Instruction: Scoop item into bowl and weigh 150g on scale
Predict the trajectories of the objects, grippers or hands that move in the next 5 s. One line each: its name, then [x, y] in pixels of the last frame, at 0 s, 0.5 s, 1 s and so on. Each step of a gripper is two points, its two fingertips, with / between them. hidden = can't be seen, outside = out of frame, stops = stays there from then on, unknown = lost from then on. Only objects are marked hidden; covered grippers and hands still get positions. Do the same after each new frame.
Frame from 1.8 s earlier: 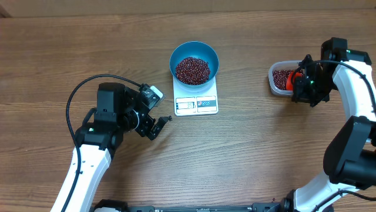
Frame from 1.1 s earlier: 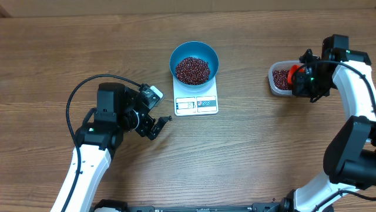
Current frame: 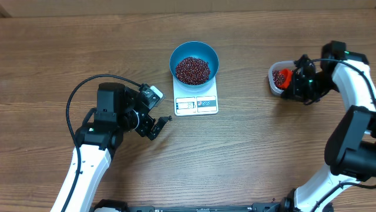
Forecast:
red scoop with blue handle: [287, 81] [297, 80] [283, 74] [240, 62] [205, 57] [201, 54] [200, 50] [206, 50] [258, 42] [297, 62] [305, 76]
robot's right gripper: [282, 97]/[282, 97] [292, 95]/[292, 95] [290, 88]/[290, 88] [235, 80]/[235, 80] [204, 77]/[204, 77] [205, 76]/[205, 76] [212, 72]/[212, 72] [209, 75]/[209, 75] [263, 61]/[263, 61] [308, 84]/[308, 84] [305, 94]/[305, 94]

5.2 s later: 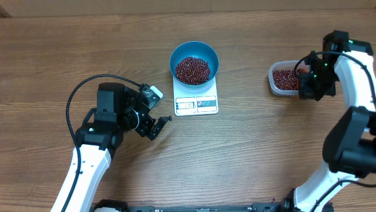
red scoop with blue handle: [302, 79] [293, 79] [281, 77] [284, 72] [288, 69] [256, 61] [215, 52] [196, 47] [209, 40] [309, 58] [298, 75]
robot's right gripper: [302, 97]/[302, 97] [288, 99]/[288, 99] [278, 106]/[278, 106] [279, 94]/[279, 94] [285, 94]/[285, 94] [251, 83]/[251, 83] [215, 82]/[215, 82] [215, 75]/[215, 75] [229, 71]/[229, 71] [302, 82]/[302, 82] [290, 100]/[290, 100]

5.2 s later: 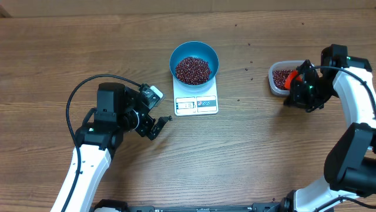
red scoop with blue handle: [292, 84] [284, 86] [287, 85] [288, 85] [288, 85] [288, 85] [288, 85] [289, 85] [291, 81] [295, 75] [307, 72]
robot's right gripper: [285, 104]/[287, 104] [280, 92]/[287, 97] [291, 83]/[309, 98] [292, 95]/[302, 117] [281, 95]/[284, 113] [280, 90]/[282, 102] [280, 94]/[281, 102] [283, 96]/[284, 99] [284, 95]/[284, 97] [299, 82]/[299, 82] [312, 84]/[312, 84]

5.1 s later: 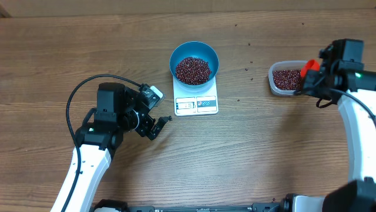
red scoop with blue handle: [309, 72] [300, 75] [295, 78] [284, 79] [292, 78] [300, 77] [286, 62] [235, 61] [214, 58] [205, 49] [207, 48]
robot's right gripper: [310, 87]/[310, 87] [308, 91]/[308, 91] [303, 95]/[303, 95] [286, 96]/[286, 96] [294, 95]/[294, 95] [309, 94]/[309, 94] [295, 81]/[295, 81] [249, 77]/[249, 77] [221, 73]/[221, 73] [217, 70]/[217, 70] [219, 69]/[219, 69]

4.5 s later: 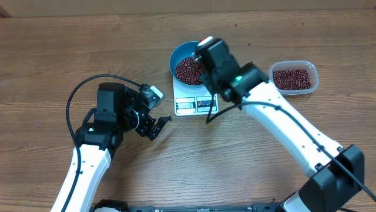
red scoop with blue handle: [205, 49] [207, 48] [201, 49] [242, 63] [283, 77] [284, 80] [287, 80] [293, 77] [275, 68] [236, 63] [224, 62]
robot's right gripper: [217, 70]/[217, 70] [219, 69]/[219, 69] [217, 71]/[217, 71] [290, 69]/[290, 69] [300, 89]/[300, 89] [287, 89]/[287, 89] [293, 89]/[293, 89] [303, 89]/[303, 89] [294, 81]/[294, 81] [249, 76]/[249, 76] [221, 75]/[221, 75]

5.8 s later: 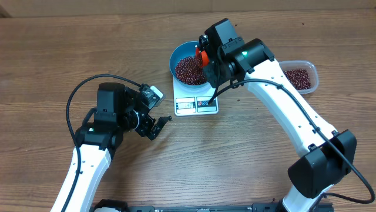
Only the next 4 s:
red scoop with blue handle: [204, 60] [205, 60] [204, 61] [205, 61] [220, 52] [258, 55] [305, 67] hidden hidden
robot's right gripper: [216, 73]/[216, 73] [216, 72]/[216, 72] [217, 73]/[217, 73] [219, 72]/[219, 72] [230, 66]/[230, 66] [294, 62]/[294, 62] [323, 82]/[323, 82] [316, 82]/[316, 82] [315, 82]/[315, 82]

